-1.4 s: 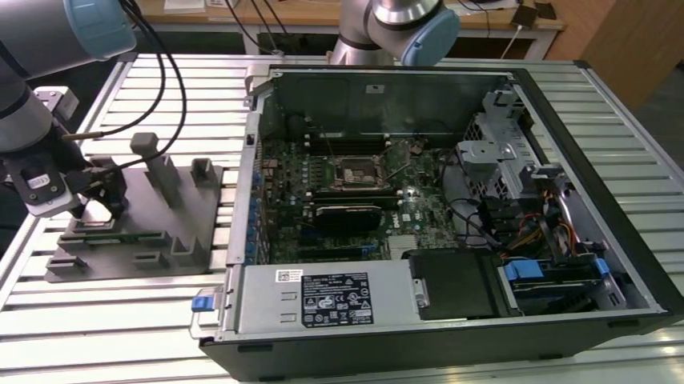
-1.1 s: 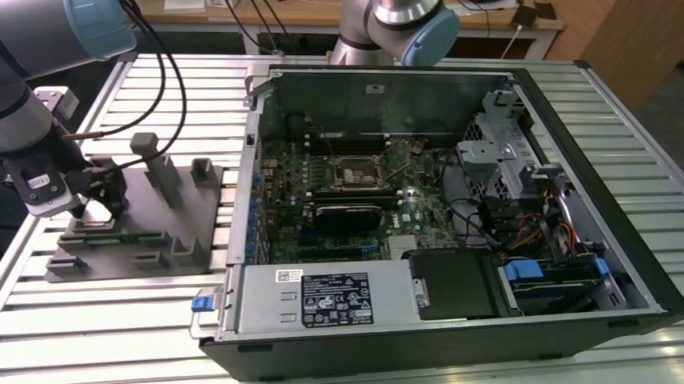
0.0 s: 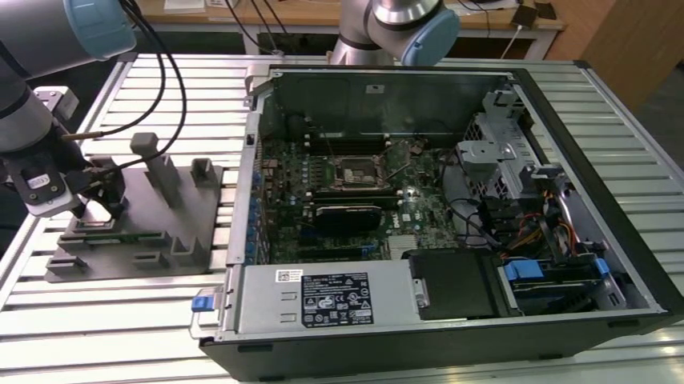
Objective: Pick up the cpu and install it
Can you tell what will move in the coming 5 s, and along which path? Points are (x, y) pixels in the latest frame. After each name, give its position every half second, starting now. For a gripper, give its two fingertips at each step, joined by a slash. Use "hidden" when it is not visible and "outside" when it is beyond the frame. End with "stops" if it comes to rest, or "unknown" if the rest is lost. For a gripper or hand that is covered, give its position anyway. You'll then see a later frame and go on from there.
silver square CPU: (96, 214) (95, 212) (91, 208) (87, 203) (81, 196) (75, 189) (69, 182) (63, 175) (57, 168) (50, 161) (43, 154)
gripper: (124, 216)/(95, 218) (123, 215)/(94, 216) (120, 212)/(91, 213) (117, 207)/(87, 208) (112, 202)/(82, 203) (107, 195)/(76, 196) (102, 188)/(69, 189) (96, 181)/(63, 182) (92, 175)/(58, 176) (87, 168)/(52, 169) (82, 162)/(47, 163)

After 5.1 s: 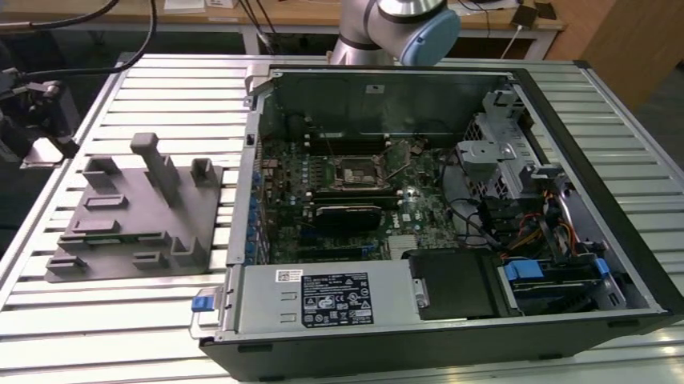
silver square CPU: (42, 153) (34, 144) (26, 135) (19, 126) (14, 118) (18, 117) (22, 115) (26, 114) (35, 113) (48, 113) (60, 113)
gripper: (81, 160)/(46, 161) (75, 152)/(38, 153) (69, 144)/(32, 145) (62, 136)/(24, 137) (56, 127)/(16, 128) (53, 124)/(13, 125) (56, 124)/(17, 125) (67, 124)/(27, 124) (77, 124)/(38, 124) (89, 123)/(50, 124) (101, 123)/(62, 124)

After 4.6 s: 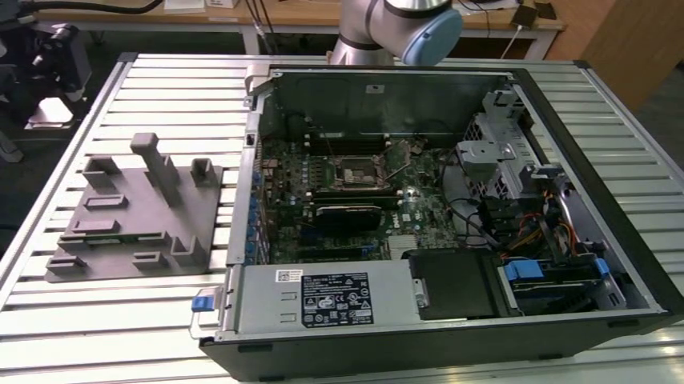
silver square CPU: (50, 113) (62, 113) (74, 113) (85, 112) (95, 112) (103, 112) (110, 111) (119, 111) (127, 111) (137, 111) (147, 111)
gripper: (92, 123)/(52, 124) (104, 123)/(65, 124) (114, 123)/(75, 124) (123, 123)/(84, 124) (131, 123)/(92, 124) (138, 123)/(100, 124) (146, 123)/(107, 123) (153, 123)/(115, 123) (161, 123)/(123, 123) (169, 122)/(131, 123) (179, 122)/(141, 123)

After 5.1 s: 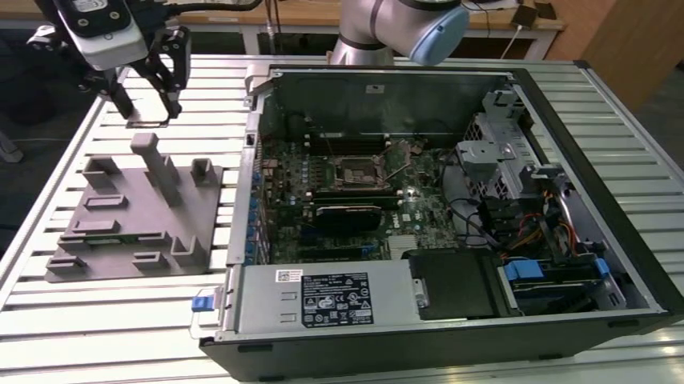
silver square CPU: (149, 111) (162, 111) (176, 111) (191, 111) (205, 111) (219, 111) (233, 110) (247, 110) (262, 111) (279, 111) (294, 111)
gripper: (181, 122)/(143, 123) (193, 122)/(155, 123) (206, 122)/(169, 123) (221, 122)/(184, 123) (234, 122)/(197, 122) (246, 122)/(209, 122) (259, 121)/(223, 122) (273, 121)/(237, 122) (287, 121)/(251, 122) (301, 121)/(265, 122) (315, 121)/(279, 121)

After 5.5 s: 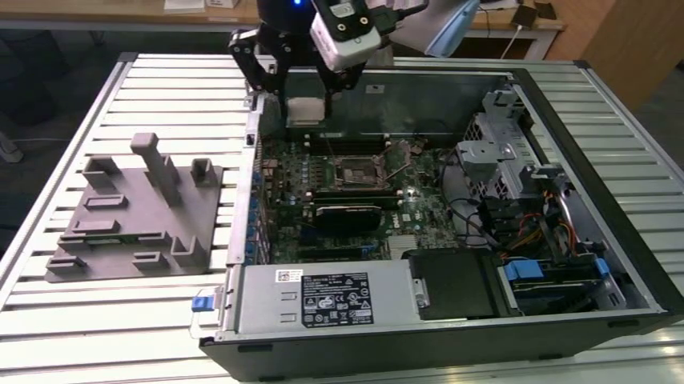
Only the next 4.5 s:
silver square CPU: (306, 111) (317, 115) (326, 118) (332, 122) (342, 125) (350, 128) (356, 131) (361, 134) stops
gripper: (327, 121)/(292, 122) (338, 124)/(303, 125) (345, 128)/(311, 128) (350, 130)/(317, 131) (358, 133)/(325, 134) (366, 136)/(335, 137) (374, 139)/(343, 139) stops

